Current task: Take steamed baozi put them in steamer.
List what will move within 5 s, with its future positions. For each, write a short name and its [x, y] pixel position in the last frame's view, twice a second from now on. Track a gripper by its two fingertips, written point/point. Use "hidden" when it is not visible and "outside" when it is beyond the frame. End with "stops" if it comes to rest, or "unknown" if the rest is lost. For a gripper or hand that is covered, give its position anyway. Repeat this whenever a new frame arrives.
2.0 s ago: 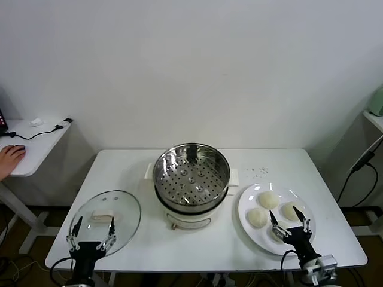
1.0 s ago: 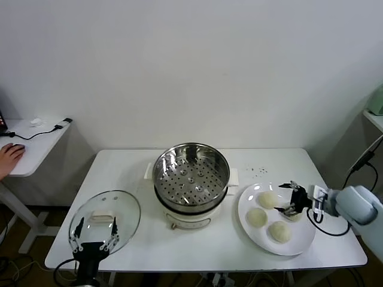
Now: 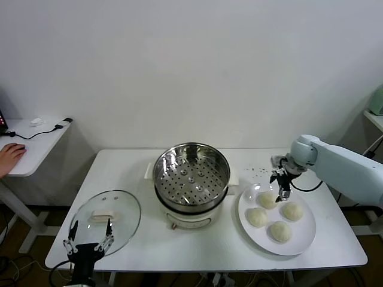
white baozi: [268, 200] [268, 200] [268, 200] [267, 199] [253, 169] [224, 146] [200, 151] [194, 164] stops
robot's left gripper: [76, 221]/[107, 218] [75, 223]/[106, 220] [74, 224]/[105, 222] [75, 227]/[106, 224] [76, 229]/[107, 227] [75, 230]/[106, 227] [74, 228]/[105, 225] [75, 225]/[106, 222] [75, 228]/[106, 226] stops
robot's right gripper: [273, 187]/[278, 206] [269, 192]/[275, 210] [269, 194]/[273, 210] [268, 191]/[272, 204] [247, 154]/[259, 164] [208, 139]/[224, 143] [191, 158]/[206, 157] [188, 165]/[204, 164] [186, 160]/[207, 159] [214, 135]/[234, 147] [259, 168]/[267, 190]

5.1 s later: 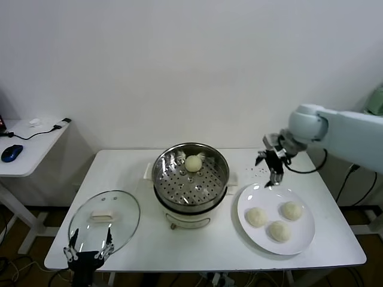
white baozi: [257, 217] [257, 217] [257, 217] [257, 216] [258, 199] [243, 163] [212, 151] [192, 167] [176, 181] stops
robot's right gripper: [262, 177]/[269, 199] [262, 201]/[267, 222] [256, 207]/[259, 228] [257, 211]/[258, 225] [260, 194]/[262, 207] [242, 146]/[243, 159] [198, 149]/[199, 162] [178, 172]/[179, 185] [177, 176]/[177, 189] [182, 166]/[183, 185] [234, 161]/[239, 183]

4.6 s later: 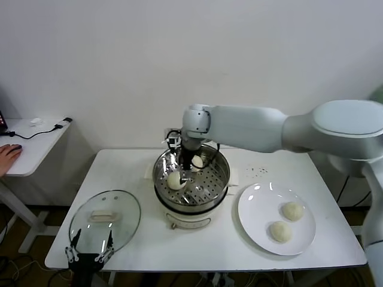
white baozi: [280, 231] [280, 231] [280, 231] [280, 231] [280, 231] [272, 202] [264, 172] [239, 174] [210, 185] [196, 193] [194, 195]
robot's right gripper: [188, 162]/[189, 182] [245, 166]/[251, 188] [275, 199]/[282, 223] [281, 217]/[288, 241] [280, 223]/[287, 242] [280, 222]/[285, 237] [262, 167]/[274, 179] [211, 149]/[228, 150] [194, 183]/[211, 181] [190, 198]/[206, 196] [185, 194]/[208, 193]

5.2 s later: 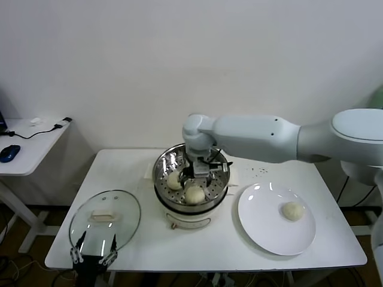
white baozi: [292, 210] [292, 210] [292, 210] [292, 210] [292, 210] [292, 209] [289, 204] [257, 155] [232, 156] [208, 171] [209, 177]
robot's right gripper: [187, 185]/[211, 185] [225, 149]/[244, 162] [275, 172]/[284, 192] [293, 198]/[300, 219] [295, 202]/[299, 222] [293, 205]/[297, 222] [291, 199]/[293, 212] [260, 147]/[261, 160] [220, 146]/[221, 159] [211, 167]/[213, 180] [212, 172]/[214, 187]

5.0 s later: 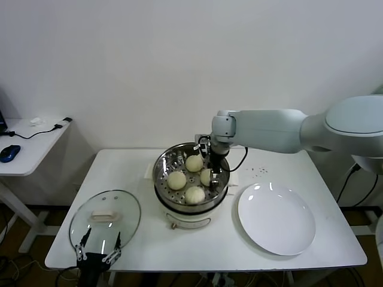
glass lid with white handle: [105, 223] [105, 223] [105, 223] [105, 223] [105, 223] [105, 223] [105, 223] [104, 223] [102, 222] [100, 221] [98, 205]
robot's left gripper: [90, 228]/[118, 232] [90, 226]/[119, 230] [88, 222]/[117, 226] [85, 217]/[114, 220] [77, 215]/[106, 222] [92, 210]/[102, 225] [97, 207]/[100, 222] [97, 199]/[99, 212] [100, 198]/[102, 207] [99, 202]/[100, 203] [86, 193]/[87, 194]
robot's right gripper: [212, 172]/[214, 187] [212, 163]/[214, 182] [217, 146]/[218, 167] [227, 131]/[216, 151] [252, 138]/[234, 152] [280, 169]/[260, 177] [294, 181]/[273, 187] [298, 187]/[276, 192] [300, 190]/[278, 195] [301, 190]/[279, 195] [304, 187]/[282, 193]

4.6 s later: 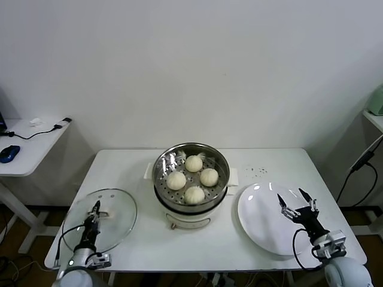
glass lid with white handle: [99, 221] [98, 201] [97, 180] [134, 166] [175, 166] [190, 171] [191, 174] stops
robot's left gripper: [98, 201]/[98, 202] [82, 189]/[82, 190] [82, 160]/[83, 162] [125, 139]/[125, 141] [169, 140]/[170, 142] [186, 147]/[186, 148] [188, 150]/[188, 151] [187, 151]/[187, 153] [187, 152]/[187, 156] [182, 150]/[184, 164] [152, 153]/[161, 171]
robot's right gripper: [302, 189]/[280, 194] [304, 187]/[282, 192] [302, 181]/[280, 186] [305, 180]/[283, 185] [310, 184]/[288, 188] [311, 184]/[289, 188] [312, 184]/[289, 188] [311, 184]/[289, 189] [312, 184]/[290, 188] [312, 184]/[290, 188] [309, 184]/[286, 188]

